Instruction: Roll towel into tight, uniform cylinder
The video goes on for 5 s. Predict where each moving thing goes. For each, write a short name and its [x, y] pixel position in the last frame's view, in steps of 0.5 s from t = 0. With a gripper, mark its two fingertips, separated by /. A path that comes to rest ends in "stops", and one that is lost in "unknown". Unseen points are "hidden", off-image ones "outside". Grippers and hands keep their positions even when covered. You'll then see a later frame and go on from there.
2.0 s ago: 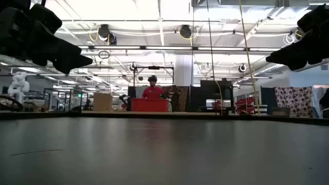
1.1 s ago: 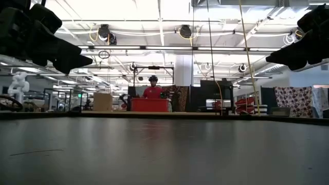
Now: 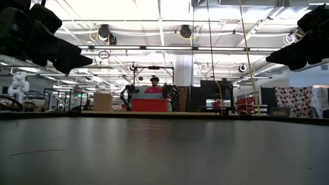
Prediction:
left gripper: [93, 60]/[91, 63] [93, 60]/[91, 63] [93, 60]/[91, 63] [93, 60]/[91, 63] [93, 60]/[91, 63] [93, 60]/[92, 62] [88, 53]/[93, 59] [83, 43]/[94, 54] [83, 38]/[94, 51] [81, 39]/[93, 54] [53, 62]/[68, 80]
right gripper: [266, 58]/[267, 61] [266, 58]/[267, 61] [266, 58]/[267, 61] [266, 58]/[267, 61] [266, 58]/[267, 61] [266, 58]/[267, 61] [266, 58]/[267, 61] [266, 57]/[267, 60] [266, 53]/[265, 56] [266, 46]/[264, 51] [282, 18]/[270, 30]

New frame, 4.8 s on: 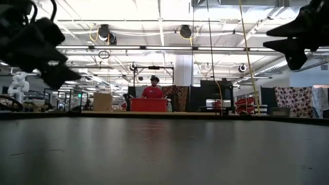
green towel: hidden hidden hidden hidden hidden [26, 96] [97, 89] [161, 89] [151, 98] [148, 95] [145, 94]
left gripper: [67, 59]/[81, 77] [38, 67]/[52, 84] [9, 67]/[28, 76] [5, 82]/[14, 87] [0, 98]/[0, 99] [33, 77]/[40, 78] [99, 40]/[105, 40] [154, 26]/[158, 25] [153, 46]/[157, 44] [144, 39]/[147, 37] [138, 39]/[141, 36]
right gripper: [266, 33]/[263, 45] [300, 2]/[278, 12] [274, 2]/[262, 15] [270, 11]/[259, 24] [267, 21]/[256, 33] [267, 21]/[256, 33] [259, 31]/[248, 43] [241, 62]/[235, 68] [221, 98]/[220, 95] [206, 109]/[204, 106] [197, 115]/[195, 112]

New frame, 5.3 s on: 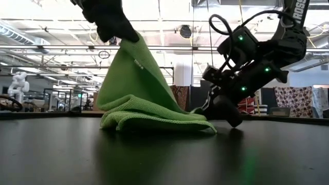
green towel: [144, 94] [149, 95] [173, 76] [197, 55] [210, 31] [169, 50] [171, 40] [174, 45] [179, 81] [185, 116] [186, 126]
left gripper: [136, 42]/[139, 39] [133, 43]/[136, 40] outside outside outside outside outside outside outside [153, 87]/[156, 85] [152, 104]/[155, 102]
right gripper: [194, 115]/[192, 113] [204, 83]/[203, 80] outside outside outside outside outside outside outside [230, 107]/[227, 106] [210, 94]/[207, 91]

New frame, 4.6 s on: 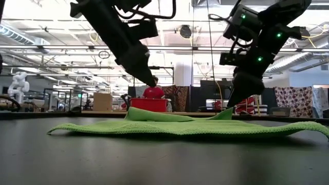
green towel: [186, 126] [186, 126] [188, 126] [189, 126] [189, 126] [192, 125] [190, 126] [178, 127] [143, 126] stops
left gripper: [153, 87]/[156, 85] [152, 110]/[154, 108] [154, 125]/[157, 123] [158, 125]/[160, 124] [158, 125]/[161, 124] [158, 124]/[161, 122] [150, 123]/[154, 122] [134, 124]/[139, 122] [100, 121]/[110, 116] [104, 114]/[115, 104] [109, 98]/[123, 92]
right gripper: [230, 107]/[227, 106] [203, 88]/[200, 86] [179, 86]/[177, 83] [167, 108]/[165, 106] [168, 119]/[166, 117] [173, 115]/[170, 113] [182, 114]/[179, 113] [194, 116]/[189, 114] [210, 116]/[205, 113] [229, 121]/[224, 120] [234, 102]/[228, 100]

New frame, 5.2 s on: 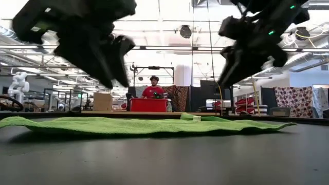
green towel: [141, 126] [141, 126] [139, 126] [137, 125] [137, 125] [137, 125] [137, 125] [137, 125] [149, 126] [159, 119] [166, 107]
left gripper: [111, 89]/[127, 87] [89, 129]/[107, 125] [88, 127]/[107, 125] [90, 122]/[108, 119] [94, 110]/[112, 105] [48, 85]/[83, 85] [7, 94]/[42, 93] [0, 127]/[19, 122] [26, 137]/[39, 130] [34, 95]/[45, 89] [46, 61]/[55, 56]
right gripper: [225, 88]/[218, 86] [199, 110]/[197, 108] [202, 111]/[199, 109] [211, 107]/[207, 106] [231, 97]/[223, 97] [266, 100]/[247, 97] [281, 122]/[257, 113] [278, 131]/[261, 124] [276, 132]/[270, 128] [306, 95]/[303, 93] [320, 63]/[319, 62]

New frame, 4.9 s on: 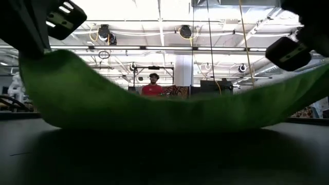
green towel: [166, 108] [169, 102] [167, 108] [167, 108] [168, 108] [171, 106] [180, 100] [175, 106] [170, 112] [170, 114] [172, 118]
left gripper: [39, 58]/[48, 53] [76, 71]/[82, 67] [94, 72]/[98, 70] [95, 76]/[99, 73] [97, 79]/[101, 77] [98, 82]/[102, 80] [95, 85]/[99, 82] [95, 88]/[99, 85] [98, 93]/[102, 91] [100, 98]/[104, 96] [103, 97]/[106, 95]
right gripper: [328, 62]/[328, 62] [284, 68]/[279, 64] [247, 78]/[244, 76] [250, 78]/[246, 76] [252, 79]/[248, 76] [258, 73]/[254, 70] [272, 51]/[266, 48] [261, 65]/[256, 62] [246, 85]/[242, 83] [244, 98]/[241, 97] [245, 101]/[241, 99]

